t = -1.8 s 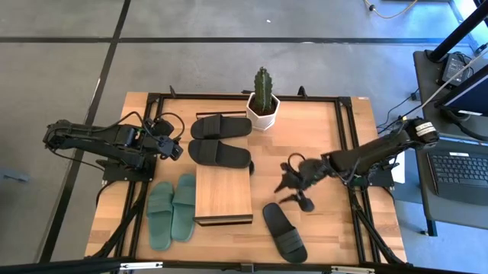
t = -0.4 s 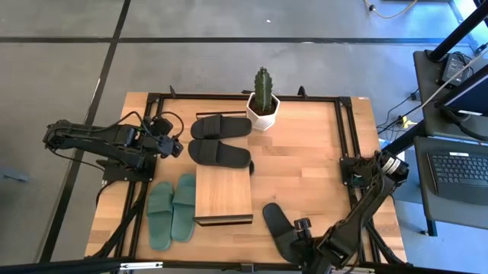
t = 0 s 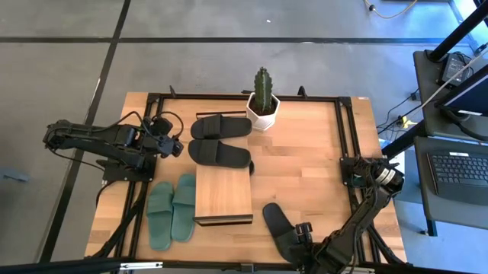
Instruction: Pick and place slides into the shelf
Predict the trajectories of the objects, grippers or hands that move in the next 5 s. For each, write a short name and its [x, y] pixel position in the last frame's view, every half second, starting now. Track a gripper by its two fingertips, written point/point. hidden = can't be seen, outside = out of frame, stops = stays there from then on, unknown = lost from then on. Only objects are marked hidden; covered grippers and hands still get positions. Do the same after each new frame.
black slide sandal: [284, 233] [282, 225] [280, 221] [279, 220] [276, 219] [274, 219] [274, 219] [275, 217] [294, 199] [294, 174] [307, 150]
robot's right gripper: [299, 256]/[297, 244] [299, 239]/[299, 228] [300, 220]/[301, 211] [299, 220]/[300, 211] [295, 217]/[296, 209] [291, 224]/[291, 215] [291, 223]/[292, 215] [293, 216]/[294, 215] [314, 199]/[315, 199] [310, 177]/[311, 177] [320, 159]/[320, 159]

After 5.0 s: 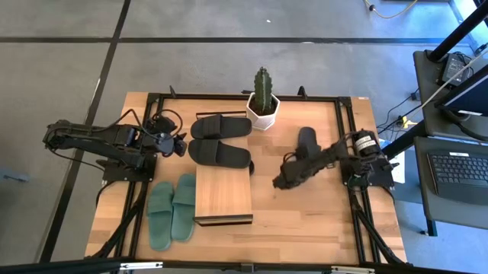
black slide sandal: [307, 150] [307, 139] stops
robot's left gripper: [178, 127]/[186, 133] [178, 127]/[186, 134] [178, 128]/[186, 135] [178, 128]/[186, 135] [177, 129]/[186, 135] [179, 133]/[186, 139] [179, 133]/[186, 140] [177, 139]/[183, 146] stops
robot's right gripper: [320, 159]/[320, 159] [312, 152]/[313, 152] [310, 153]/[313, 152] [302, 154]/[311, 148] [283, 153]/[288, 142] [279, 139]/[283, 128] [295, 120]/[300, 111] [302, 114]/[307, 109] [302, 125]/[307, 121] [304, 140]/[309, 137] [306, 151]/[310, 149]

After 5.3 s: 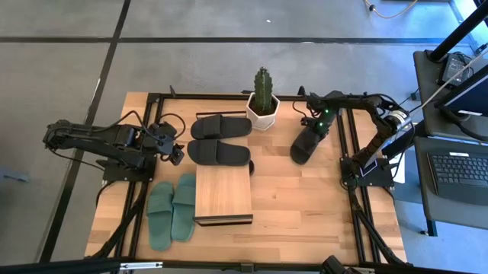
black slide sandal: [308, 142] [308, 142] [308, 141] [300, 145] [295, 142] [289, 140] [285, 141] [282, 144] [273, 144] [269, 146] [265, 147]
robot's right gripper: [305, 151]/[309, 148] [305, 150]/[309, 147] [305, 149]/[305, 148] [294, 152]/[295, 152] [291, 148]/[291, 148] [283, 142]/[284, 142] [271, 145]/[271, 145] [271, 146]/[271, 146] [257, 147]/[257, 147] [251, 149]/[252, 149] [250, 149]/[253, 149]

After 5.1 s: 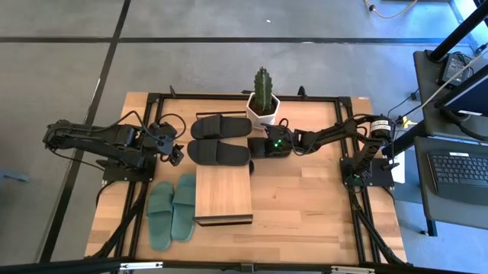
robot's right gripper: [250, 149]/[253, 149] [249, 150]/[253, 151] [251, 153]/[256, 153] [256, 153]/[261, 152] [270, 152]/[274, 149] [292, 154]/[299, 152] [294, 151]/[302, 150] [293, 152]/[300, 151] [289, 153]/[295, 153] [289, 153]/[291, 153] [288, 152]/[289, 152]

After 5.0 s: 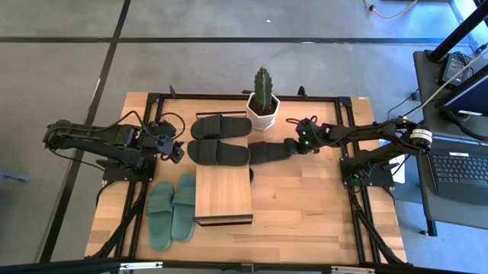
black slide sandal: [263, 152] [252, 149] [241, 147] [230, 144] stops
robot's right gripper: [288, 152]/[289, 152] [281, 146]/[282, 146] [269, 143]/[271, 143] [252, 144]/[253, 145] [250, 145]/[252, 145] [247, 144]/[254, 145] [246, 145]/[255, 146] [261, 150]/[270, 147] [269, 172]/[274, 160] [257, 189]/[259, 176] [242, 196]/[243, 183]

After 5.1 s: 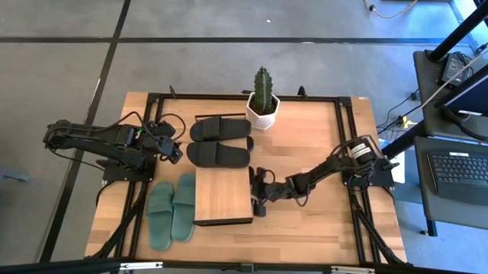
robot's left gripper: [173, 135]/[181, 143] [173, 135]/[181, 143] [173, 135]/[181, 143] [173, 136]/[181, 143] [173, 137]/[181, 144] [181, 158]/[185, 166] [189, 169]/[192, 178] [193, 165]/[196, 175] stops
robot's right gripper: [241, 198]/[242, 185] [237, 197]/[239, 184] [236, 192]/[238, 180] [236, 190]/[238, 178] [237, 190]/[240, 177] [255, 183]/[259, 171] [254, 174]/[258, 162] [254, 170]/[258, 159] [255, 171]/[259, 159] [255, 171]/[259, 159] [256, 193]/[255, 181]

